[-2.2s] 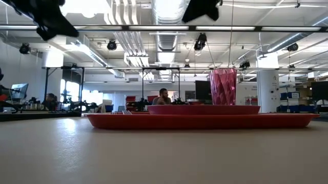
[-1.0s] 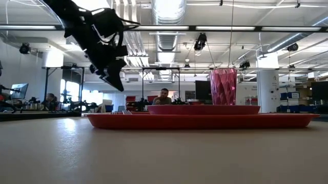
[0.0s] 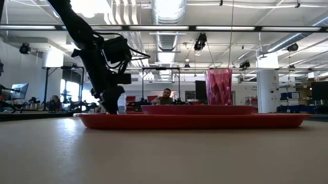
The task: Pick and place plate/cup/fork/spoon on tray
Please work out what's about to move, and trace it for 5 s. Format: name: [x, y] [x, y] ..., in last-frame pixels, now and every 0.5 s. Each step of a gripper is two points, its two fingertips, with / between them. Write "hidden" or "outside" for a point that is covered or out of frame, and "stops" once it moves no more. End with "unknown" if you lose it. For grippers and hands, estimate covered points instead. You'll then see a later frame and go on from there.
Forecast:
red tray: [194, 121] [157, 121] [157, 121] [157, 121] [157, 121] [161, 122] [166, 123] stops
pink plate: [197, 111] [168, 111] [168, 111] [168, 111] [168, 111] [170, 111] [173, 111] [175, 111] [179, 111] [185, 111] [189, 111]
pink faceted cup: [219, 93] [197, 92] [197, 92] [197, 92] [197, 92] [202, 91] [211, 89] stops
metal fork: [122, 113] [94, 113] [94, 113] [94, 113] [94, 113] [95, 113] stops
metal fork: [110, 113] [85, 113] stops
robot's left gripper: [117, 121]/[117, 121] [96, 115]/[96, 115] [107, 37]/[107, 37] [92, 17]/[92, 17] [95, 23]/[95, 23] [95, 23]/[95, 23] [95, 22]/[95, 22] [99, 28]/[99, 28] [97, 24]/[97, 24] stops
robot's right gripper: outside outside [250, 39]/[250, 39] [263, 96]/[263, 96] [269, 115]/[269, 115] [271, 124]/[271, 124] [292, 123]/[292, 124] [230, 69]/[230, 69] [231, 109]/[231, 109] [253, 102]/[253, 102] [235, 95]/[235, 95]

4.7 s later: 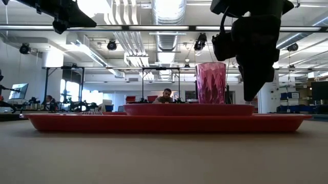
red tray: [167, 123] [167, 123] [167, 123] [167, 123] [167, 123] [167, 123] [167, 123] [162, 123] [156, 123] stops
robot's left gripper: [96, 25]/[96, 25] [96, 26]/[96, 26] [102, 58]/[102, 58] [98, 83]/[98, 83] [93, 104]/[93, 104] [100, 116]/[100, 116] [103, 115]/[103, 115] [103, 113]/[103, 113] [87, 118]/[87, 118] [100, 108]/[100, 108] [98, 110]/[98, 110]
robot's right gripper: [251, 98]/[251, 98] [229, 85]/[229, 86] outside outside outside outside outside outside outside stops

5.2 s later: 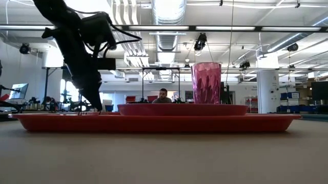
metal fork: [95, 113] [95, 113] [101, 113] [103, 113] [104, 113] [104, 113] [111, 113] [115, 113] stops
robot's left gripper: [102, 109]/[102, 109] [102, 109]/[102, 109] [108, 114]/[108, 114] [119, 93]/[119, 93] [103, 104]/[103, 104] [100, 110]/[100, 110] [109, 115]/[109, 115] [109, 113]/[109, 113] [99, 101]/[99, 101] [81, 104]/[81, 104] [84, 116]/[84, 116]

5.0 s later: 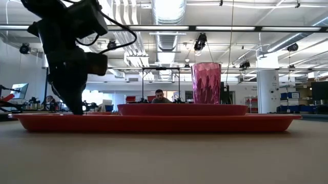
metal fork: [81, 113] [81, 113] [81, 113] [81, 113] [81, 113] [81, 113] [81, 113] [81, 113] [87, 113] [93, 113] [93, 113]
robot's left gripper: [84, 116]/[84, 116] [76, 123]/[76, 123] [89, 104]/[89, 104] [79, 107]/[79, 107] [78, 112]/[78, 112] [92, 114]/[92, 114] [79, 105]/[79, 105] [75, 115]/[75, 115] [86, 121]/[86, 121] [99, 104]/[99, 104] [105, 21]/[105, 21]

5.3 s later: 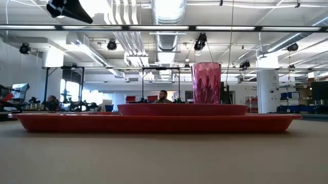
robot's left gripper: [92, 21]/[92, 21] [87, 28]/[87, 28] [70, 14]/[70, 14] outside outside outside outside outside outside outside outside
robot's right gripper: outside outside outside outside outside outside outside outside outside outside [291, 5]/[290, 6]

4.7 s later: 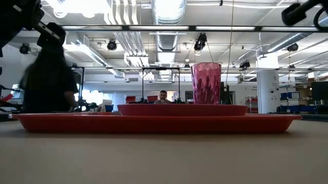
robot's left gripper: outside outside [37, 3]/[37, 3] [38, 4]/[38, 4] [38, 4]/[38, 4] [40, 6]/[40, 6] stops
robot's right gripper: outside [294, 21]/[293, 22] [294, 41]/[294, 42] [288, 35]/[287, 35] [282, 31]/[281, 32] [272, 45]/[272, 45] [267, 46]/[267, 47] stops

